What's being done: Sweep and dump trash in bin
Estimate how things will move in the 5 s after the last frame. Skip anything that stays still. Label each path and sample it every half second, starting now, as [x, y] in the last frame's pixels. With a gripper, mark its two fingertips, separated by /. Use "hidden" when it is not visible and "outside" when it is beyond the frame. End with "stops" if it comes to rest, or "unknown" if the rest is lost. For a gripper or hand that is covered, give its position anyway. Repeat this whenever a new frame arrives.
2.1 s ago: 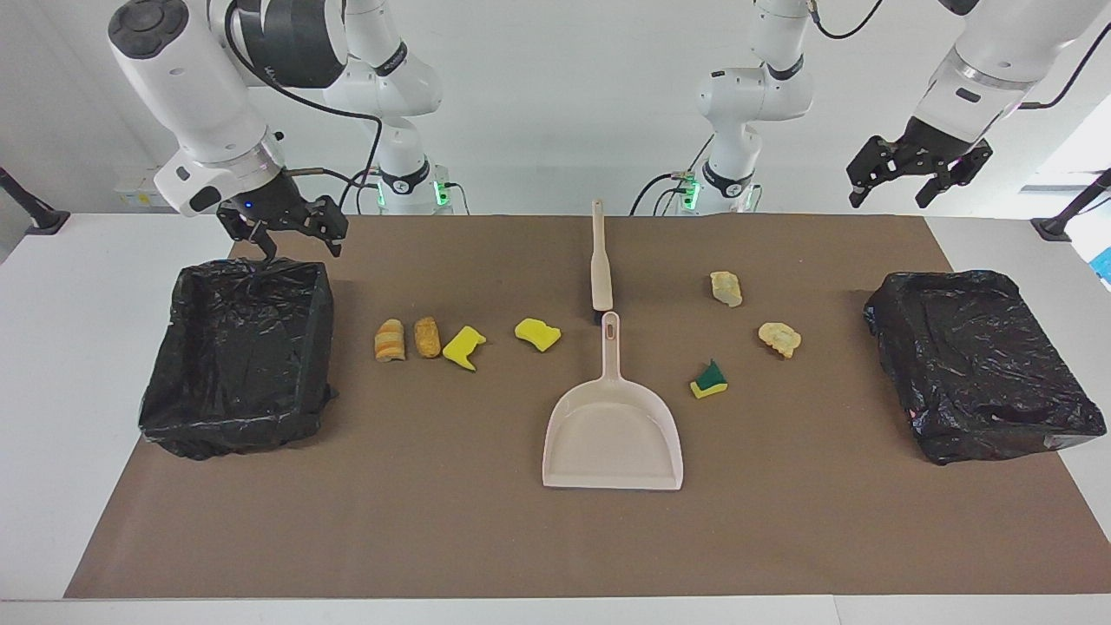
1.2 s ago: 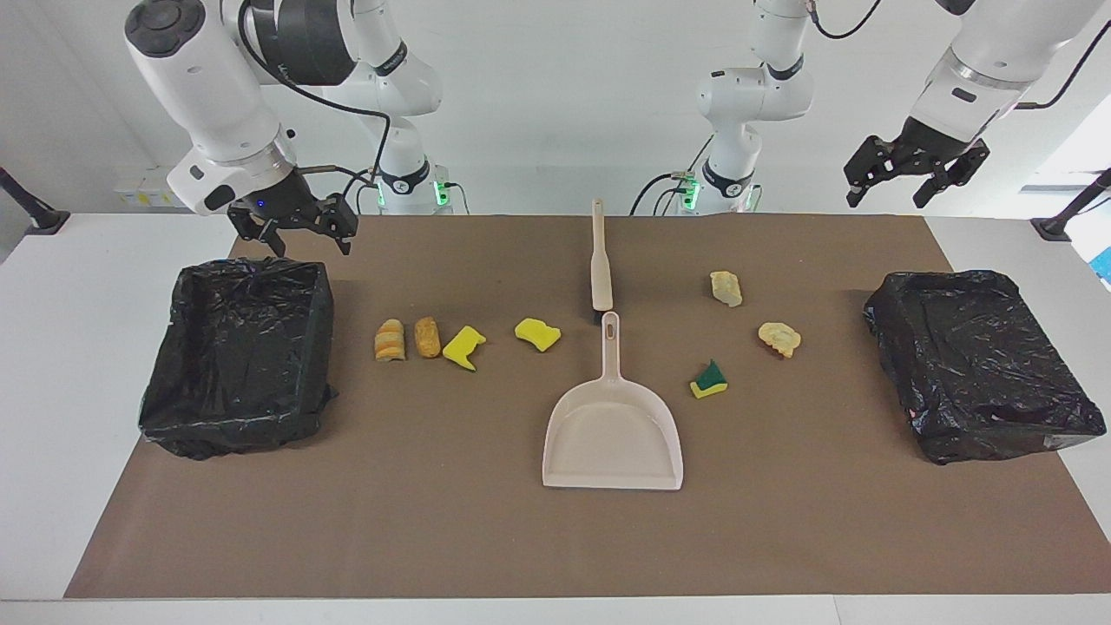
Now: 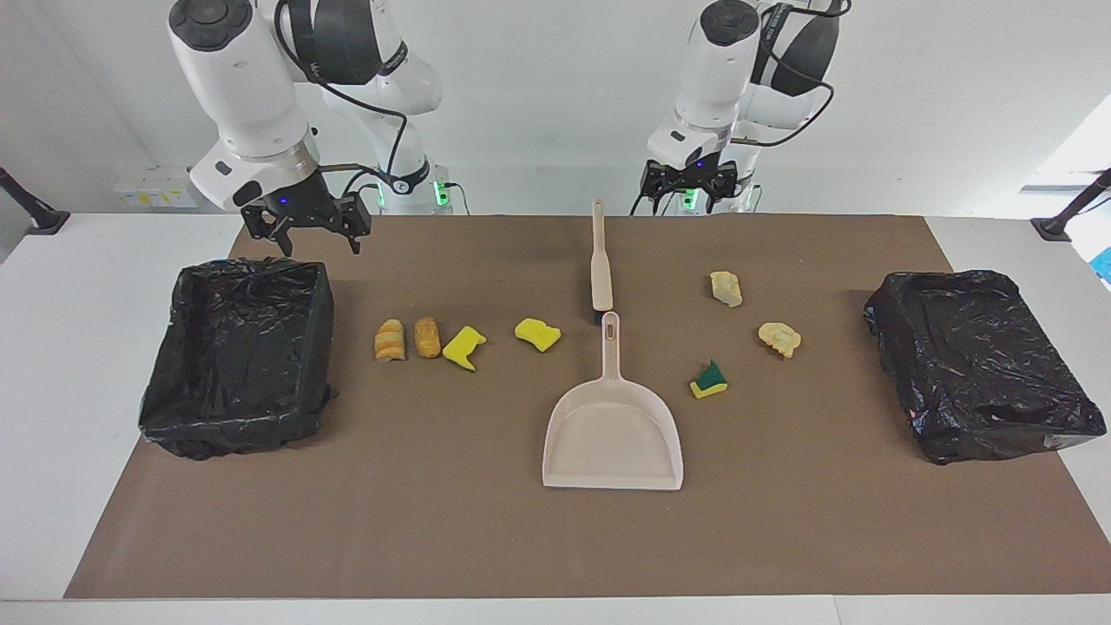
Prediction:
beige hand brush: [601, 266] [601, 266] [601, 266] [601, 266] [608, 269] [650, 287] [703, 300] [737, 276] [741, 258] [724, 254] [726, 272]
robot's left gripper: [656, 210]/[706, 211] [599, 214]/[642, 214] [578, 230]/[617, 230] [582, 238]/[607, 239] [593, 247]/[604, 248] [630, 259]/[642, 257] [683, 274]/[693, 271] [708, 243]/[718, 237] [707, 235]/[715, 227] [688, 240]/[694, 231] [695, 268]/[699, 258]
robot's right gripper: [292, 252]/[354, 250] [302, 251]/[364, 248] [309, 251]/[371, 247] [308, 251]/[371, 247] [309, 251]/[371, 247] [348, 255]/[408, 247] [461, 296]/[516, 291] [549, 323]/[599, 324] [593, 341]/[641, 342] [595, 353]/[632, 353] [601, 355]/[618, 355]

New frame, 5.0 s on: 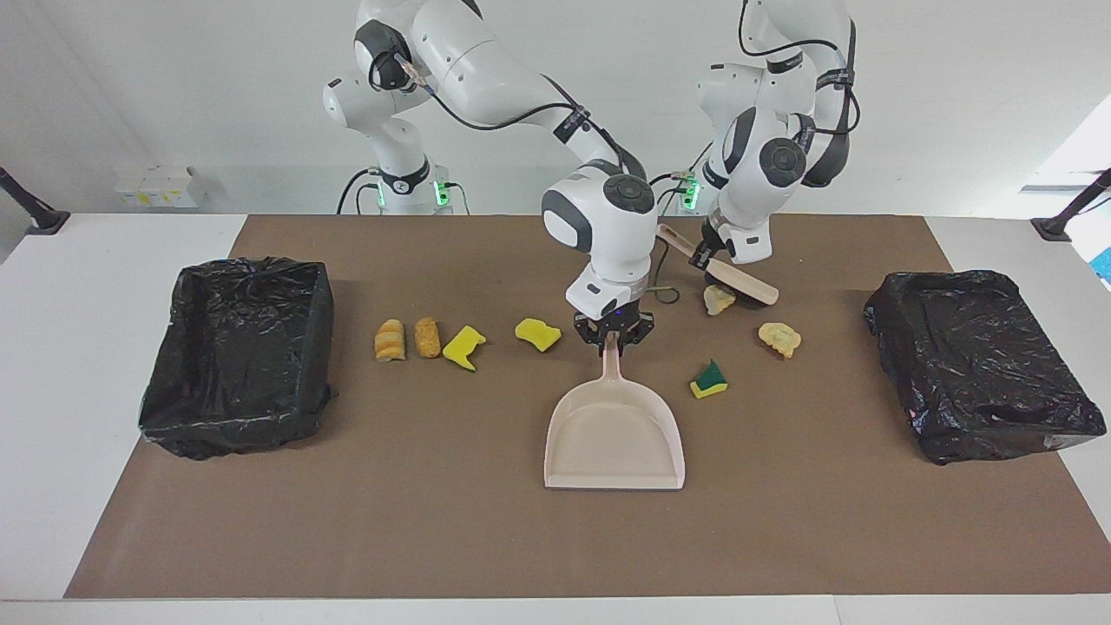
beige dustpan: [614, 427] [626, 417] [612, 376] [607, 354] [622, 352] [629, 354] [630, 354] [628, 354] [625, 343] stops
beige hand brush: [726, 271] [744, 308] [777, 304] [834, 306] [795, 332] [743, 339] [669, 327] [709, 293] [721, 269] [693, 290] [668, 309]
pale bread chunk: [719, 300] [717, 336] [717, 328] [717, 328] [717, 328] [712, 325] [688, 313] [687, 311] [687, 311] [674, 320] [645, 340]
pale ridged bread piece: [779, 339] [785, 374] [789, 362] [786, 371] [772, 368] [717, 360] [648, 337] [654, 338] [641, 325] [641, 323] [625, 324]
green and yellow sponge wedge: [708, 380] [708, 380] [708, 380] [708, 380] [708, 380] [693, 379] [629, 373] [627, 373] [623, 362] stops
robot's left gripper: [694, 267]/[699, 257] [709, 299]/[716, 290] [742, 281]/[752, 275] [814, 277]/[826, 273] [779, 305]/[791, 304] [733, 309]/[746, 310] [671, 292]/[683, 294] [696, 258]/[709, 258] [697, 235]/[708, 230] [666, 264]/[676, 260] [646, 281]/[656, 278]
robot's right gripper: [602, 355]/[618, 355] [589, 341]/[605, 338] [543, 320]/[554, 310] [535, 327]/[540, 313] [554, 339]/[556, 325] [563, 344]/[564, 330] [562, 344]/[564, 331] [561, 345]/[562, 332] stops

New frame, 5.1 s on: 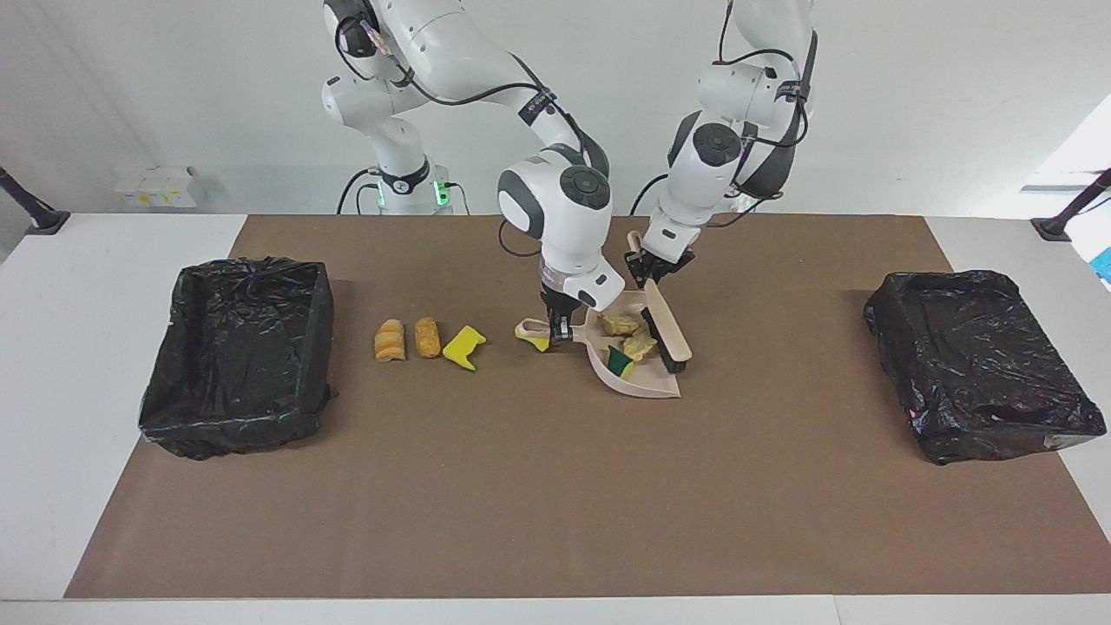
beige dustpan: [623, 342] [622, 342] [613, 349] [589, 346] [503, 340] [364, 339] [231, 315] [192, 298] [171, 285] [171, 285] [192, 279]
beige hand brush: [661, 314] [661, 324] [671, 315] [653, 297] [620, 263] [609, 242] stops
pale bread chunk: [637, 345] [635, 349] [632, 356] [611, 351] [530, 346] [394, 346] [258, 326] [263, 333] [288, 342] stops
pale ridged bread piece: [620, 325] [616, 323] [610, 330] [590, 325] [510, 317] [377, 315] [249, 293] [266, 292] [304, 293] stops
green and yellow sponge wedge: [620, 361] [616, 361] [611, 369] [587, 367] [500, 364] [357, 364] [214, 337] [189, 323] [186, 315] [206, 322] [252, 347]
robot's left gripper: [639, 287]/[650, 285] [638, 297]/[649, 295] [652, 284]/[664, 282] [639, 268]/[651, 266] [599, 231]/[610, 230] [595, 215]/[606, 215] [595, 224]/[605, 223] [595, 240]/[629, 238] [649, 254]/[699, 254] [753, 233]/[810, 232] [816, 210]/[878, 213]
robot's right gripper: [554, 346]/[552, 333] [551, 348]/[549, 334] [541, 351]/[540, 338] [516, 344]/[516, 330] [424, 336]/[426, 321] [261, 338]/[268, 322] [106, 285]/[116, 270] [117, 268]/[126, 253] [60, 237]/[70, 222] [78, 234]/[85, 218] [98, 217]/[110, 203]

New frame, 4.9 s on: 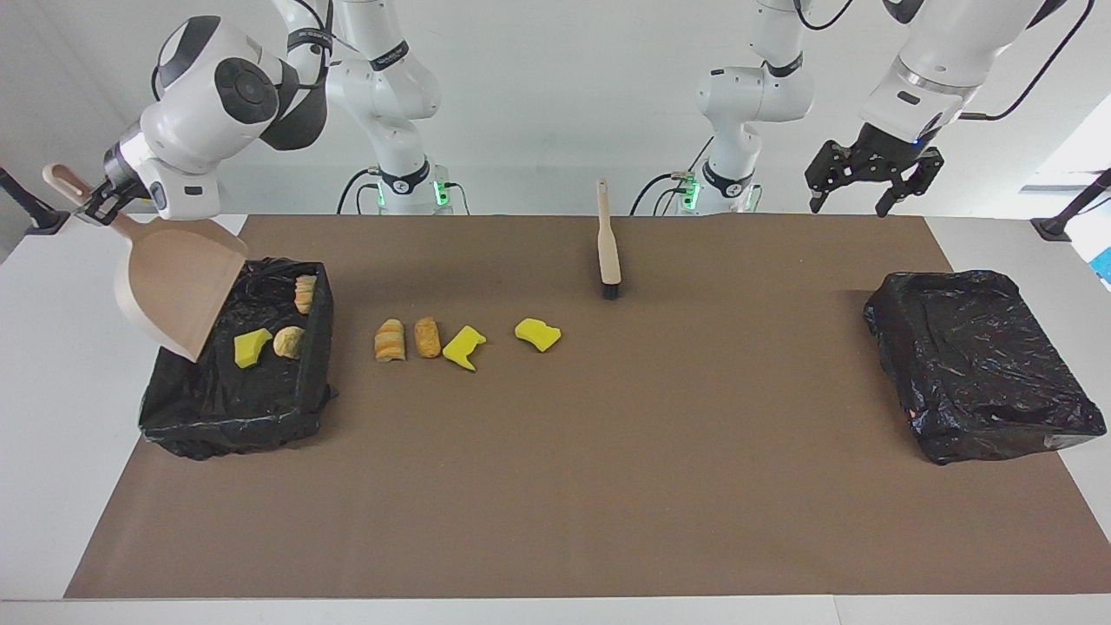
beige dustpan: [174, 279] [282, 293] [373, 326] [457, 370] [570, 404] [615, 411] stops
robot's left gripper: [817, 209]/[878, 212] [813, 210]/[874, 213] [812, 210]/[874, 213] [812, 210]/[874, 213] [816, 210]/[877, 213] [817, 210]/[878, 213] [814, 209]/[875, 212] [792, 230]/[853, 234] [677, 314]/[731, 313] [606, 345]/[653, 343] [608, 348]/[644, 347]
robot's right gripper: [82, 216]/[93, 201] [198, 244]/[208, 230] [299, 260]/[315, 251] [417, 293]/[435, 288] [550, 324]/[567, 323] [607, 340]/[626, 340] [586, 315]/[635, 316] [579, 252]/[627, 251] [581, 218]/[622, 216] [586, 220]/[621, 218] [596, 220]/[606, 220]

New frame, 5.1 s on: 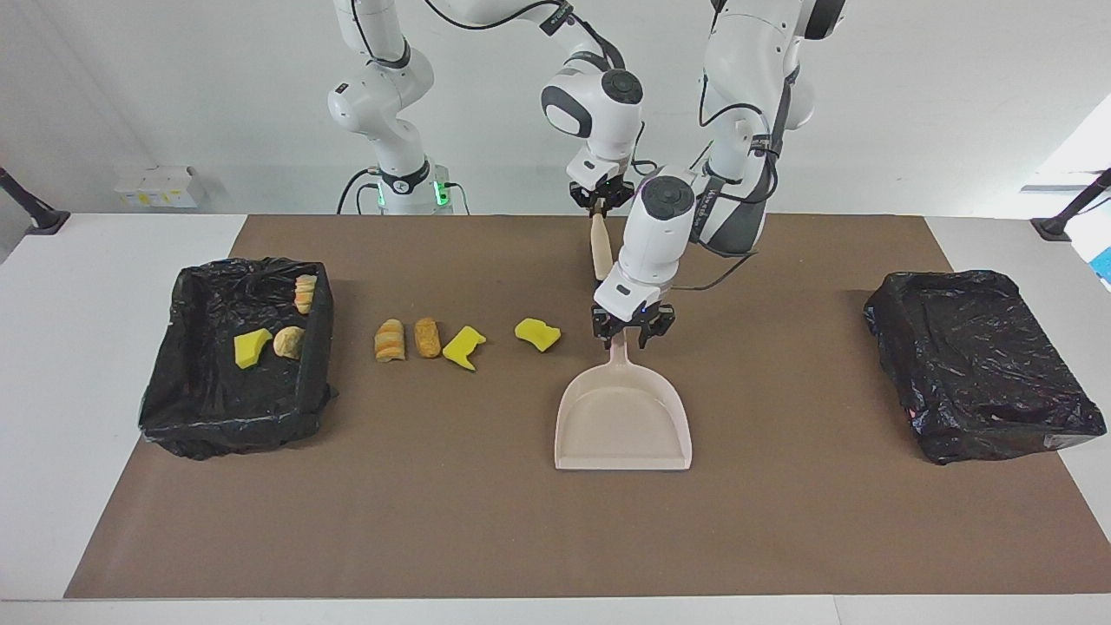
beige dustpan: [621, 411] [633, 408] [635, 398] [631, 370] [636, 338] [631, 330] [628, 328] [628, 328] [628, 327] [628, 325] [650, 315]
beige hand brush: [601, 243] [542, 242] [454, 271] [382, 314] [370, 322] [424, 328] [487, 324] [549, 311] [573, 291] [564, 267] [560, 246]
striped croissant piece: [389, 340] [389, 340] [389, 340] [389, 340] [390, 340] [441, 341] [503, 336] [569, 323] [604, 314] [609, 311] [631, 300]
golden brown bread piece: [427, 337] [427, 337] [427, 337] [427, 337] [427, 337] [469, 338] [527, 333] [592, 322] [625, 315] [632, 315] [658, 303]
notched yellow sponge piece: [464, 347] [464, 347] [464, 347] [464, 347] [464, 347] [499, 343] [554, 333] [614, 323] [631, 334] [624, 355] [652, 346]
yellow sponge piece: [538, 333] [538, 333] [538, 333] [538, 333] [538, 333] [542, 333] [582, 325] [631, 304] [650, 295] [654, 299] [682, 286]
robot's left gripper: [607, 347]/[640, 346] [616, 344]/[632, 344] [646, 329]/[663, 332] [675, 309]/[688, 318] [694, 296]/[702, 308] [688, 293]/[694, 304] [687, 295]/[693, 306] [687, 294]/[693, 305] [686, 294]/[692, 305] [681, 292]/[688, 303] [704, 287]/[712, 299]
robot's right gripper: [593, 217]/[603, 216] [542, 207]/[553, 209] [458, 230]/[470, 233] [374, 276]/[387, 277] [359, 288]/[372, 288] [412, 298]/[424, 297] [482, 298]/[494, 298] [549, 281]/[560, 279] [580, 266]/[591, 264] [546, 229]/[558, 228] [546, 210]/[558, 210]

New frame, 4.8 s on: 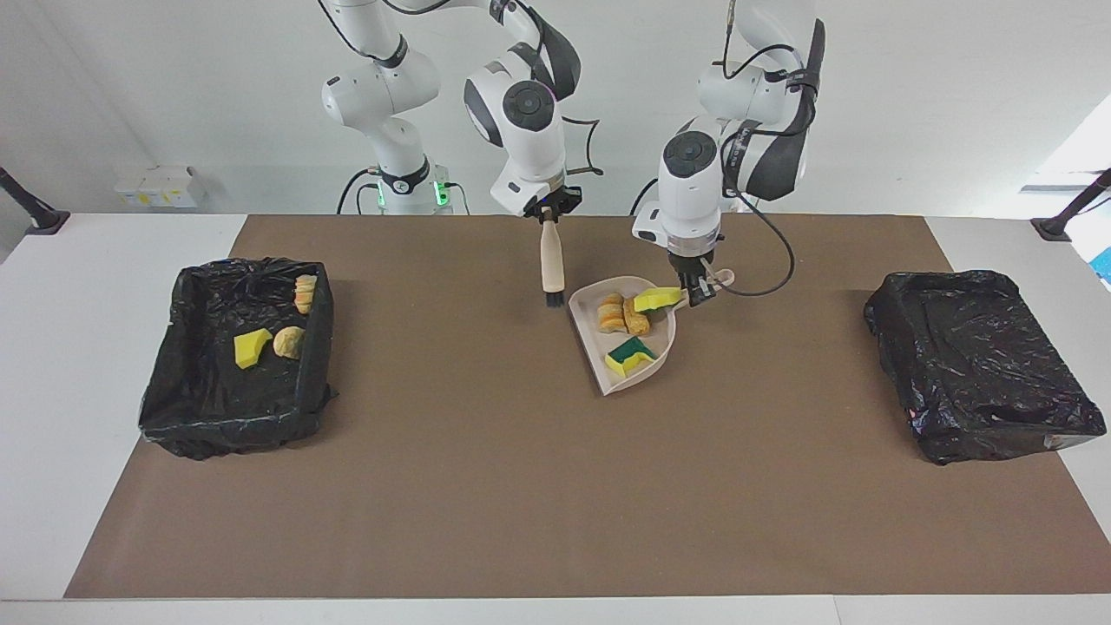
beige dustpan: [628, 326] [696, 291] [845, 242] [976, 222] [1073, 227] [1109, 236] [1109, 251] [1109, 262] [1109, 271] [1104, 277] [1099, 281]
beige hand brush: [552, 254] [577, 231] [606, 244] stops
striped croissant piece: [611, 312] [674, 274] [814, 228] [935, 211] [1022, 217] [1035, 242] [945, 288] [932, 295] stops
golden brown bread piece: [635, 316] [705, 277] [856, 233] [985, 213] [1067, 211] [1066, 237] [939, 304] [918, 314] stops
notched yellow sponge piece: [630, 358] [699, 322] [850, 273] [997, 252] [1080, 261] [1109, 275] [1109, 283] [1102, 289] [1090, 295] [1067, 304] [1054, 311]
yellow sponge piece: [658, 299] [734, 260] [896, 213] [1028, 184] hidden hidden [970, 293] [969, 315] stops
robot's left gripper: [688, 292]/[695, 304] [768, 254]/[777, 267] [923, 207]/[936, 220] [1052, 176]/[1072, 187] outside outside outside outside outside outside outside
robot's right gripper: [543, 220]/[555, 219] [570, 203]/[582, 203] [601, 219]/[612, 219] [597, 221]/[614, 222] [583, 209]/[625, 210] [524, 214]/[572, 208] [427, 239]/[483, 228] [317, 250]/[380, 242] [235, 250]/[300, 251] [249, 247]/[310, 247] [251, 247]/[312, 247]

